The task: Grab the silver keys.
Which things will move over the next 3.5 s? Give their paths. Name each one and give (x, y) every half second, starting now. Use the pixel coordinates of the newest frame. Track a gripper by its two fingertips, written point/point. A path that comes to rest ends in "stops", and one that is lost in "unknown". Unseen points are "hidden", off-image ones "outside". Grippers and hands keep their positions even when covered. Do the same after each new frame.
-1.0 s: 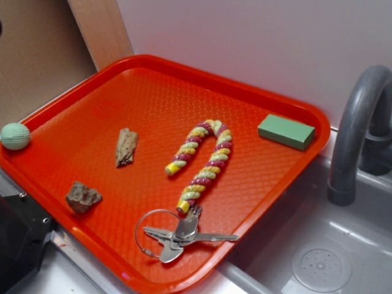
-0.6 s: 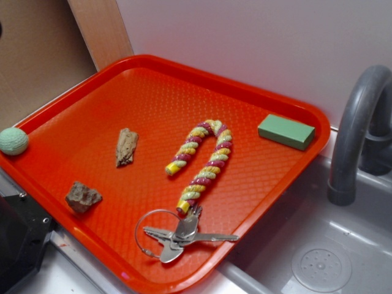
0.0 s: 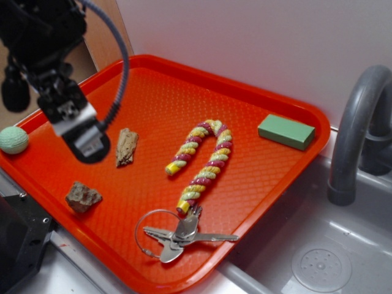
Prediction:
silver keys on a wire ring: (181, 236) (181, 236) (181, 236) (181, 236) (178, 233) (170, 226) (100, 162) (69, 113)
robot's right gripper: (85, 103)/(106, 129) (129, 151)/(148, 184) (153, 188)/(167, 224) (172, 205)/(186, 241) (177, 217)/(184, 233) (176, 214)/(180, 224) (106, 138)/(109, 149) (65, 64)/(73, 74)

